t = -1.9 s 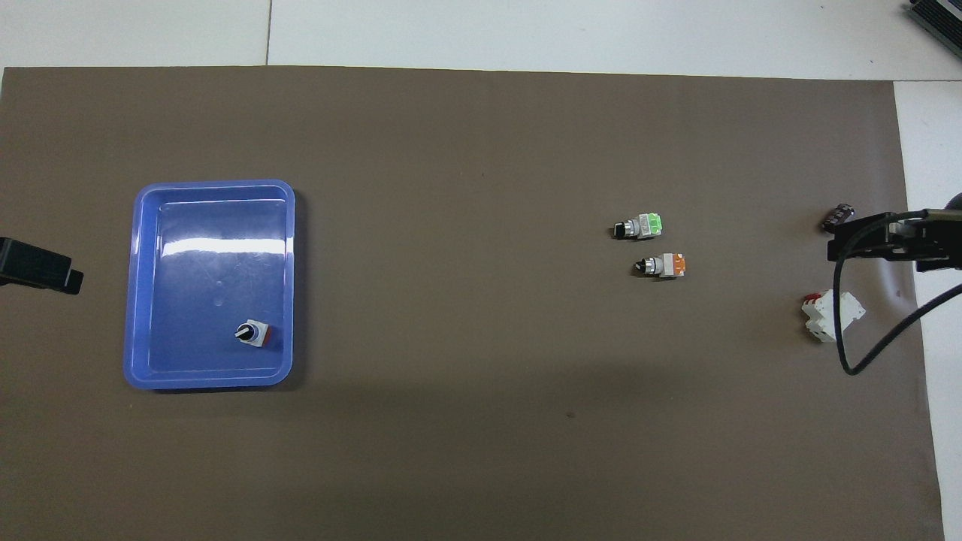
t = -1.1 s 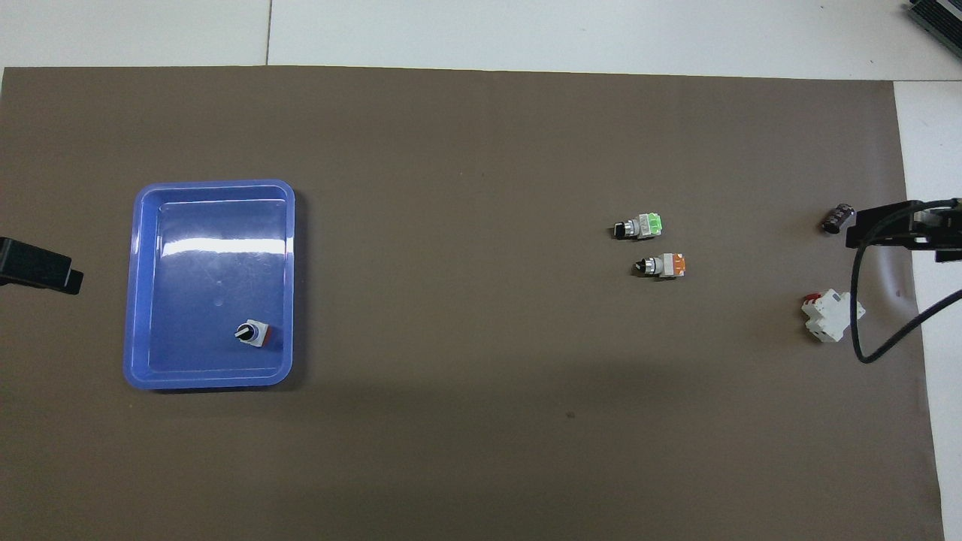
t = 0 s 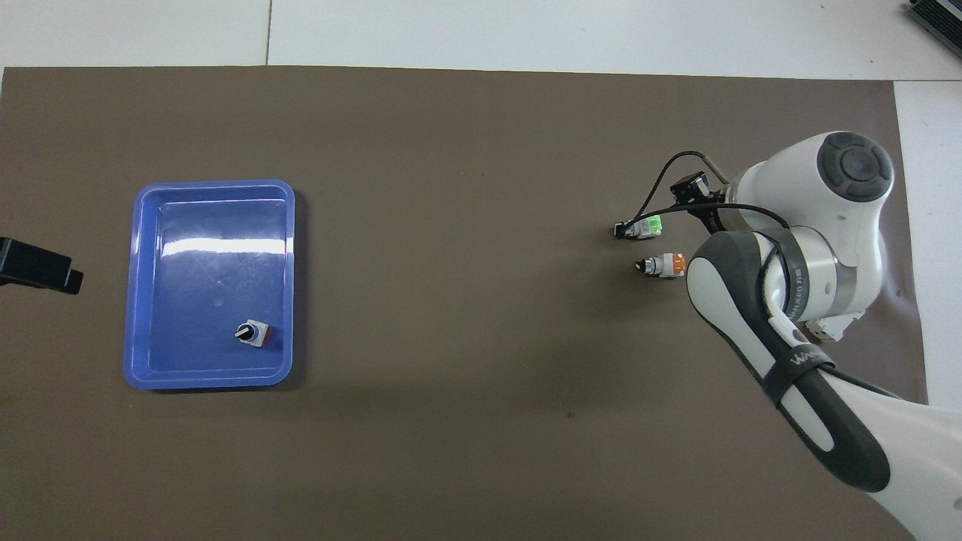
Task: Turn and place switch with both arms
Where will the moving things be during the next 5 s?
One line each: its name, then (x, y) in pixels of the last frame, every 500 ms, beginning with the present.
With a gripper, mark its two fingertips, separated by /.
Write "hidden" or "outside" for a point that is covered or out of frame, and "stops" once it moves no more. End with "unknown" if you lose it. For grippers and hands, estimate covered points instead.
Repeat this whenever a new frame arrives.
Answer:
rotary switch with orange block: (660, 266) (660, 266) (660, 266) (662, 268) (668, 280) (674, 281) (638, 257) (584, 241) (486, 230) (422, 212) (402, 208)
robot's left gripper: (69, 282)/outside (69, 282)/outside (69, 282)/outside (69, 282)/outside (69, 282)/outside (69, 282)/outside (69, 282)/outside (69, 282)/outside (69, 282)/outside (79, 287)/outside (108, 316)/(21, 304)
robot's right gripper: (709, 252)/(676, 206) (694, 293)/(662, 249) (685, 286)/(656, 242) (683, 298)/(654, 254) (678, 300)/(658, 268) (679, 295)/(666, 274) (642, 277)/(632, 252) (591, 257)/(586, 225) (476, 255)/(475, 218) (407, 230)/(412, 192) (380, 229)/(386, 191)

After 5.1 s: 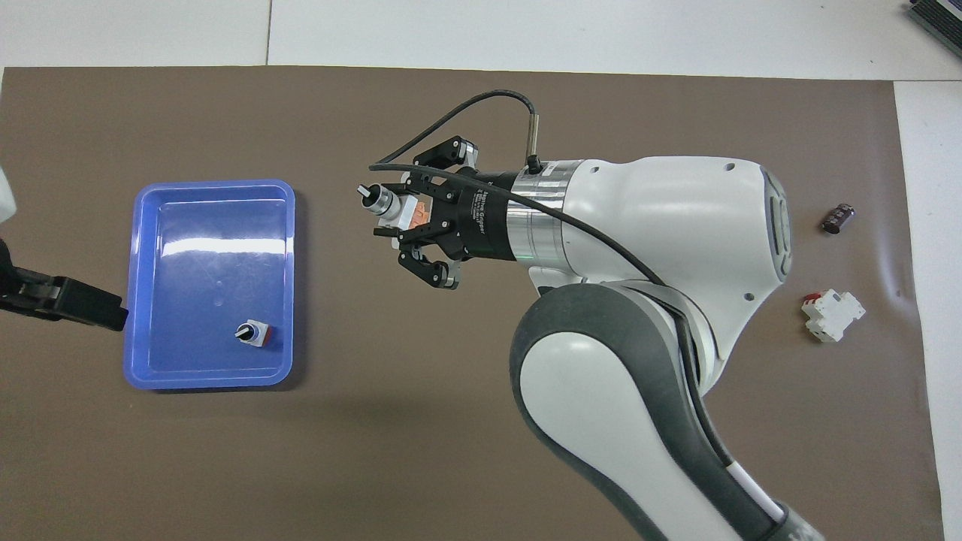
robot's left gripper: (116, 319)/(30, 305) (189, 285)/(128, 278) (234, 190)/(192, 229) (317, 156)/(305, 200) (367, 195)/(360, 216) (371, 189)/(353, 229) (381, 199)/(367, 227) (378, 203)/(363, 228) (372, 195)/(355, 225) (371, 194)/(354, 224) (365, 187)/(350, 211)

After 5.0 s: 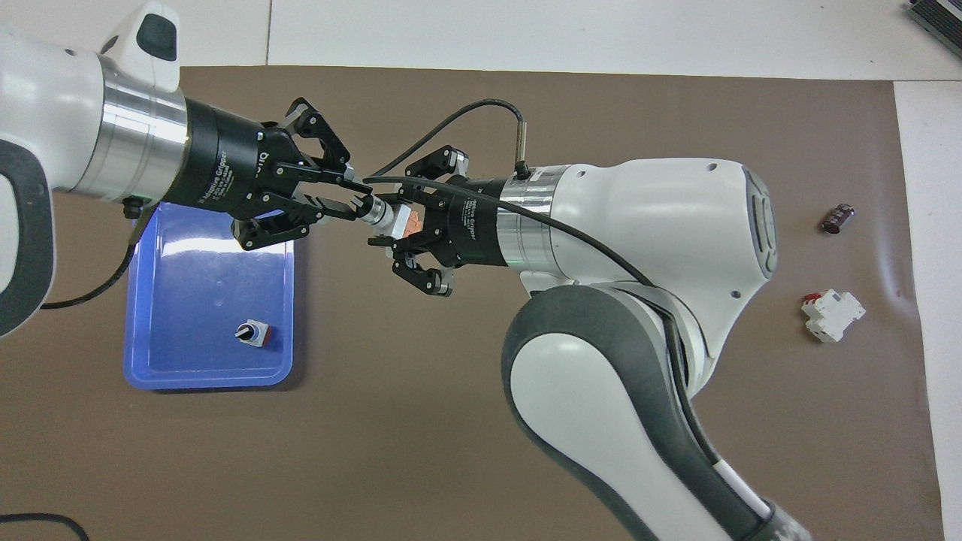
rotary switch with orange block: (391, 215) (391, 215) (392, 214) (390, 216) (387, 218) (384, 221) (381, 226) (379, 227) (377, 228) stops
robot's left gripper: (364, 187)/(350, 211) (367, 188)/(352, 212) (365, 198)/(359, 207) (363, 203)/(358, 208) (359, 205)/(353, 208) (356, 210)/(349, 210) (352, 215)/(346, 214) (350, 219)/(345, 214) (347, 221)/(344, 213) (344, 221)/(342, 213) (340, 225)/(338, 217)
robot's right gripper: (374, 239)/(379, 202) (374, 239)/(380, 201) (376, 238)/(381, 200) (375, 240)/(380, 202) (371, 241)/(376, 203) (368, 244)/(373, 206) (365, 248)/(370, 210) (365, 249)/(369, 212) (364, 250)/(368, 213) stops

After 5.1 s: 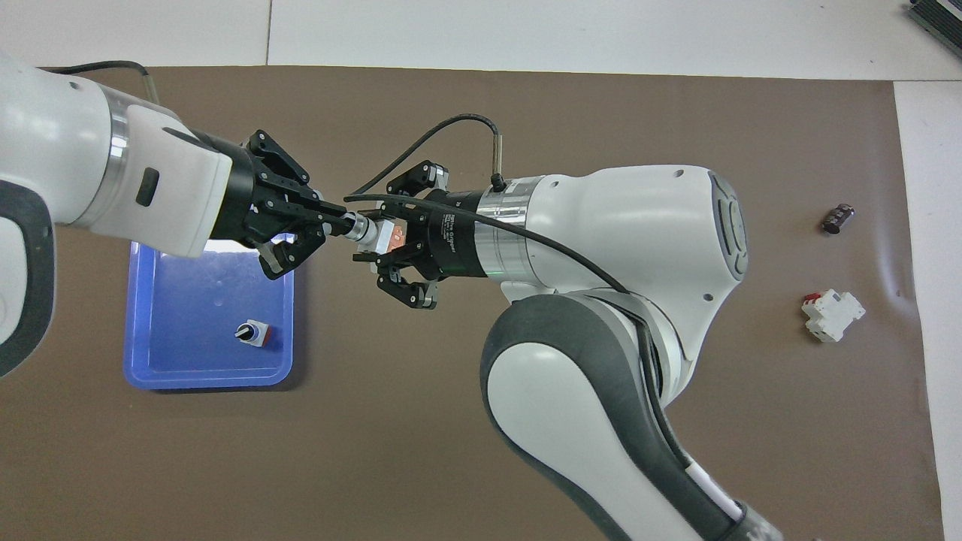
rotary switch with orange block: (373, 233) (326, 224) (283, 215) (225, 232) (186, 272) (203, 314) (214, 332) stops
robot's left gripper: (340, 225)/(338, 217) (294, 217)/(292, 210) (253, 206)/(250, 199) (204, 231)/(201, 224) (163, 273)/(160, 267) (188, 315)/(184, 311) (207, 336)/(185, 314) (191, 327)/(138, 290) (177, 303)/(106, 283) (128, 287)/(40, 270) (110, 260)/(22, 245)
robot's right gripper: (360, 255)/(363, 217) (389, 250)/(396, 180) (480, 226)/(479, 140) (668, 220)/(624, 159) (855, 222)/(784, 192) (913, 254)/(836, 232) (931, 247)/(848, 231) stops

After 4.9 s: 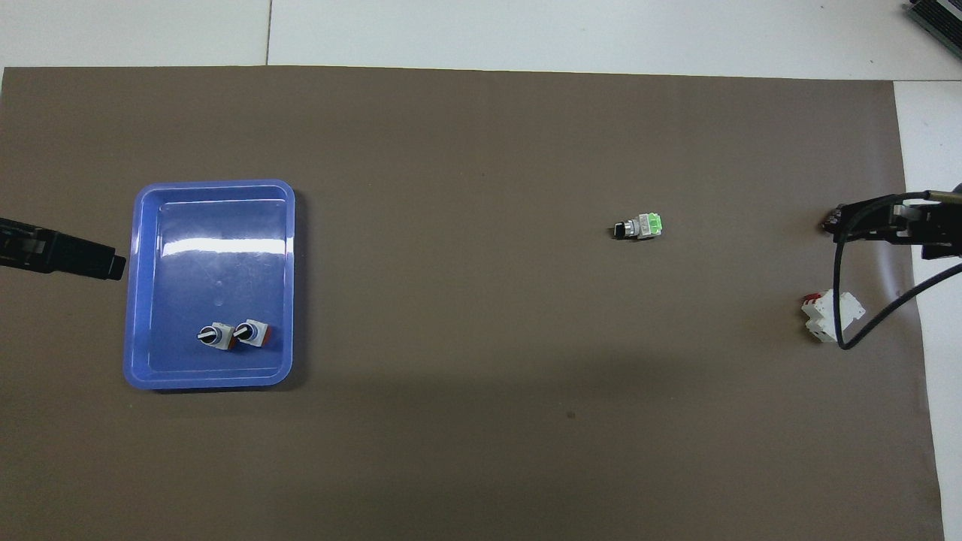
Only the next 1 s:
robot's left gripper: (114, 267)/(27, 252) (108, 257)/(18, 241) (89, 247)/outside

